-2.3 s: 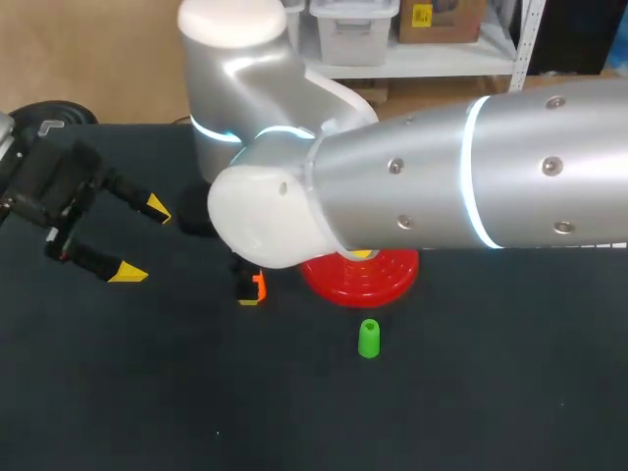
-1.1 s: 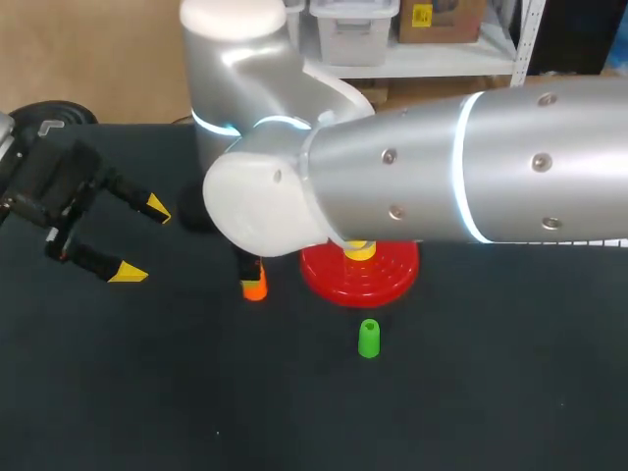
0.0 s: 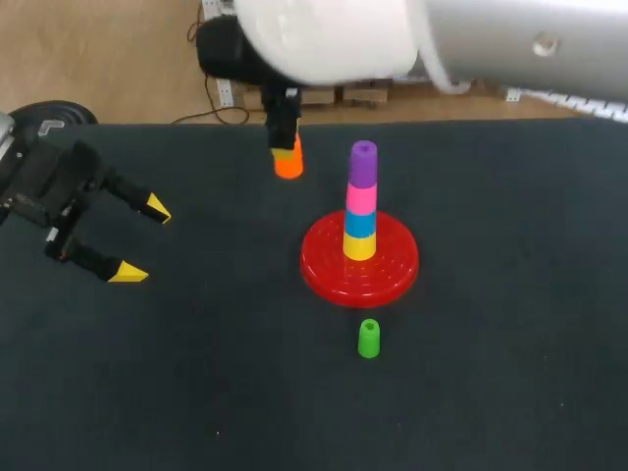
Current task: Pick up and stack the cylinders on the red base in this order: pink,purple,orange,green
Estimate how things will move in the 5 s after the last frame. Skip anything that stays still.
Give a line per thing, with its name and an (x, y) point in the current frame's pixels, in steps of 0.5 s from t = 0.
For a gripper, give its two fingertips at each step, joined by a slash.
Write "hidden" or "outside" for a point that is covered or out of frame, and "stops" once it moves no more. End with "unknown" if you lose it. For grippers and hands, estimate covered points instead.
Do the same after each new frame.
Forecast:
orange cylinder: (287, 155) (340, 130) (361, 124) (361, 130) (361, 134) (362, 137) (365, 138) (364, 136) hidden hidden hidden
robot's right gripper: (285, 157)/(289, 140) (343, 120)/(349, 105) (366, 126)/(372, 112) (365, 130)/(371, 117) (356, 131)/(362, 117) (360, 137)/(366, 123) (359, 141)/(369, 121) (346, 156)/(366, 105) (360, 234)/(382, 171) (361, 305)/(381, 243) (361, 340)/(380, 287)

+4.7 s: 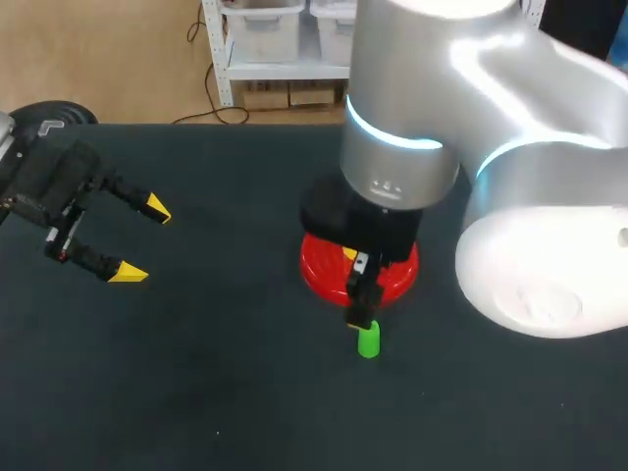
green cylinder: (369, 339) (369, 339) (369, 339) (369, 339) (369, 339) (368, 339) (364, 333) (360, 292) (354, 215) (352, 143) (365, 105)
robot's right gripper: (360, 322)/(381, 263) (359, 350)/(377, 298) (351, 354)/(370, 304) (359, 359)/(380, 310) (359, 359)/(381, 311) (366, 350)/(378, 326) (367, 345)/(373, 331) (360, 305)/(366, 289) (356, 227)/(361, 209) (354, 148)/(361, 130) (366, 108)/(374, 92)

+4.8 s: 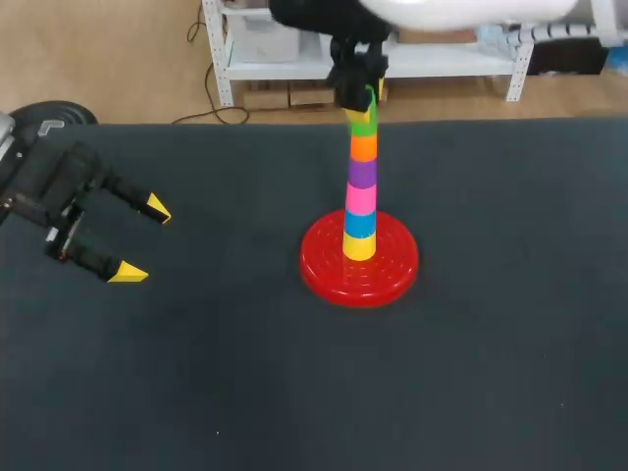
green cylinder: (363, 111) (367, 97) (366, 98) stops
robot's right gripper: (362, 118)/(370, 102) (368, 101)/(375, 87) (366, 109)/(374, 96) (365, 103)/(372, 91) (367, 108)/(374, 96) (369, 104)/(376, 93) (373, 109)/(380, 98) (371, 109)/(379, 98) (368, 111)/(378, 97) (357, 109)/(383, 68) (389, 152)/(412, 104)

